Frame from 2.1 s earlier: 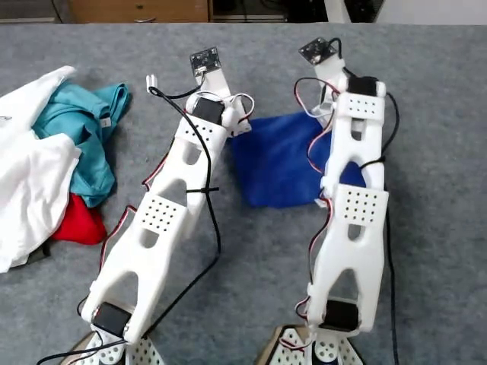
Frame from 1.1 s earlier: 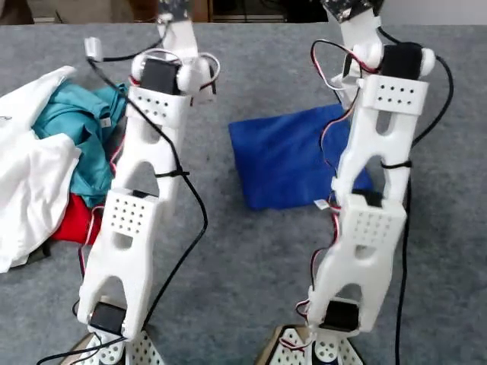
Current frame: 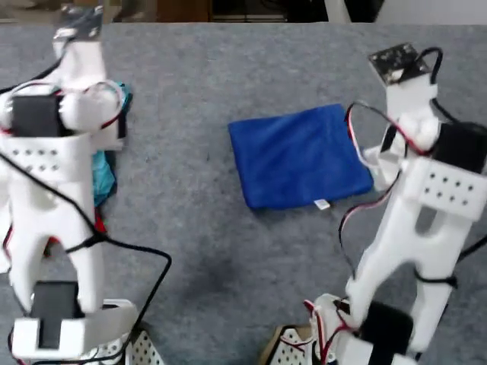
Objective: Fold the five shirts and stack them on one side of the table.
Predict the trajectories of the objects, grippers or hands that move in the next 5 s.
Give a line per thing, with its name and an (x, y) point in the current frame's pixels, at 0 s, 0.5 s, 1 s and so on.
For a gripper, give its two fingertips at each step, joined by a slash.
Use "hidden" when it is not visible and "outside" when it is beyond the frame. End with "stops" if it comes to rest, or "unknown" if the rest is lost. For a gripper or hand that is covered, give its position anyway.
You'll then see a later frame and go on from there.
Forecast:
folded blue shirt: (298, 158) (298, 158) (298, 158) (298, 158) (298, 158) (299, 158) (299, 158) (298, 157) (290, 153) (323, 153) (368, 155)
left gripper: (126, 140)/(103, 144) (88, 167)/(65, 174) (87, 169)/(64, 176) (76, 202)/(55, 211) (77, 228)/(62, 236) (78, 232)/(64, 240) stops
right gripper: (375, 163)/(392, 163) (373, 179)/(392, 180) (361, 168)/(382, 168) (356, 155)/(377, 155) (347, 150)/(371, 144) (339, 155)/(367, 146) (334, 161)/(364, 151) (338, 159)/(359, 151) (338, 150)/(351, 145) (372, 148)/(383, 145) (415, 148)/(425, 148)

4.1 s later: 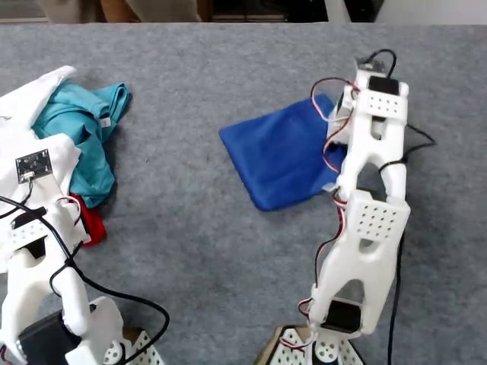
folded blue shirt: (288, 152) (332, 154) (377, 155) stops
left gripper: (78, 232)/(64, 240) (78, 232)/(64, 240) (78, 232)/(64, 240) (55, 208)/(40, 218) (31, 184)/(17, 196) (16, 170)/(2, 183) (14, 170)/(2, 182) outside outside outside (93, 109)/(58, 129)
right gripper: (338, 148)/(349, 143) (381, 148)/(391, 146) (424, 148)/(434, 148) (422, 137)/(434, 139) (420, 126)/(435, 129) (419, 119)/(435, 123) (419, 119)/(435, 123) (420, 120)/(436, 123) (422, 120)/(438, 124) (426, 122)/(442, 126) (428, 123)/(444, 127)

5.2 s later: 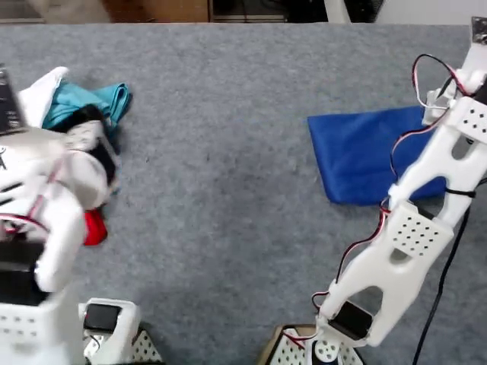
white printed T-shirt: (29, 172) (31, 172) (37, 172) (43, 173) (69, 169) (109, 166) (123, 173) (120, 176) (112, 182) (112, 194) (121, 209)
left gripper: (93, 109)/(58, 129) (43, 139)/(13, 157) (41, 147)/(17, 161) (51, 150)/(33, 159) (83, 136)/(69, 143) (100, 122)/(80, 130) (44, 141)/(12, 158) (61, 183)/(41, 198) (44, 210)/(32, 220) (37, 229)/(26, 235) (44, 242)/(33, 248)
right gripper: (429, 124)/(445, 128) (429, 133)/(445, 136) (426, 138)/(443, 140) (423, 140)/(440, 143) (412, 147)/(430, 150) (363, 159)/(381, 158) (270, 169)/(289, 156) (200, 181)/(215, 167) (184, 190)/(194, 180) (194, 183)/(202, 176) (209, 176)/(218, 169)

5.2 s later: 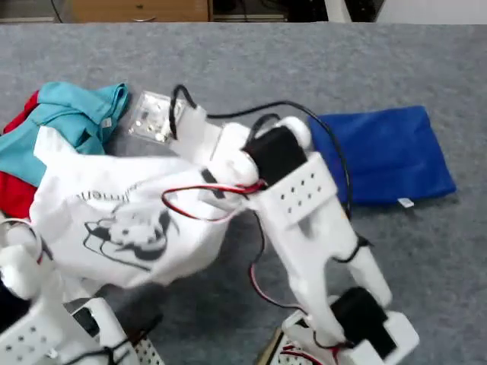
white printed T-shirt: (124, 215) (133, 227) (133, 228) (148, 217) (163, 206) (196, 197) (246, 197) (275, 198) (275, 199) (275, 200) (277, 192)
left gripper: (47, 247)/(36, 253) (42, 186)/(15, 201) (17, 182)/(0, 204) (27, 197)/(7, 216) (38, 211)/(14, 228) (44, 220)/(18, 236) (44, 220)/(18, 236) (44, 220)/(18, 236) outside outside outside
right gripper: (215, 173)/(224, 166) (266, 190)/(299, 150) (251, 199)/(272, 181) (259, 174)/(275, 162) (267, 150)/(277, 142) (309, 134)/(317, 131) (373, 154)/(383, 152) (372, 170)/(383, 167) (273, 178)/(283, 173) (175, 185)/(184, 179) (193, 127)/(201, 122)

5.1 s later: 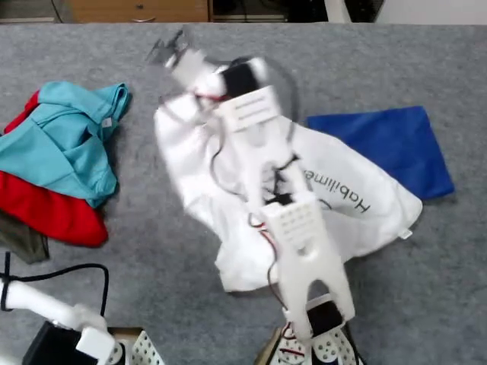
white printed T-shirt: (277, 190) (304, 161) (315, 169) (311, 177) (286, 166) (224, 137) (211, 131) (196, 149) (177, 177) (199, 196) (211, 206)
left gripper: outside (99, 190)/(74, 199) (217, 184)/(193, 189) (246, 199)/(229, 201) (208, 153)/(200, 158) (139, 75)/(129, 82) (116, 54)/(106, 61) (110, 57)/(99, 63) (118, 60)/(107, 66) (215, 75)/(205, 78) (278, 148)/(260, 146)
right gripper: (202, 112)/(211, 107) (293, 56)/(303, 52) (331, 72)/(340, 70) (329, 98)/(338, 97) (328, 93)/(337, 91) (314, 91)/(323, 88) (325, 120)/(335, 116) (314, 161)/(327, 152) (290, 188)/(308, 174) (310, 222)/(345, 177) (358, 195)/(409, 157)

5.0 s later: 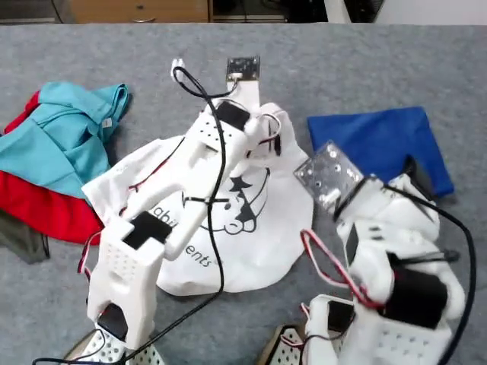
left gripper: (278, 148)/(260, 146) (226, 81)/(190, 85) (127, 100)/(95, 119) (127, 161)/(100, 181) (129, 163)/(106, 186) (129, 163)/(106, 186) (134, 161)/(111, 185) stops
right gripper: (358, 195)/(409, 157) (357, 148)/(405, 112) (286, 136)/(314, 111) (253, 131)/(277, 117) (267, 136)/(280, 128) (299, 122)/(309, 116) (307, 113)/(322, 106) (270, 127)/(286, 118) (270, 129)/(284, 121) (270, 131)/(281, 125) (269, 133)/(279, 128)

